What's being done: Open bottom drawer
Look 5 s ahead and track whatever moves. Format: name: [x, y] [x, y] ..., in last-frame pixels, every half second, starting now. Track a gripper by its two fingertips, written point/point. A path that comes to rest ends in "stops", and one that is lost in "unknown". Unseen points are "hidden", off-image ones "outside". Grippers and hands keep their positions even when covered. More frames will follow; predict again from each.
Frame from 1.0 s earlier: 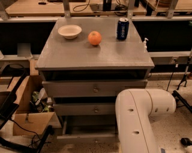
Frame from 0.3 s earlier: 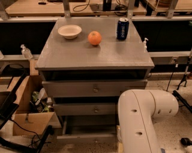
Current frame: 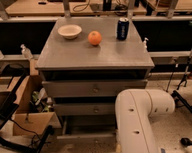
robot gripper: [118, 151]/[117, 131] [115, 147]/[116, 136] [114, 145]/[116, 138] [114, 145]/[116, 138] [114, 145]/[116, 138] [114, 145]/[116, 138] [114, 145]/[116, 138] [114, 147]/[115, 137] [114, 152]/[115, 132] [114, 152]/[115, 133] [113, 151]/[115, 136]

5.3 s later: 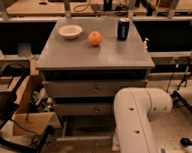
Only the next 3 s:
gray drawer with round knob: [96, 132] [96, 134] [96, 135] [96, 137] stops
robot gripper: [113, 149]/[115, 138] [114, 148]/[116, 141] [114, 148]/[116, 143] [115, 149]/[116, 144] stops

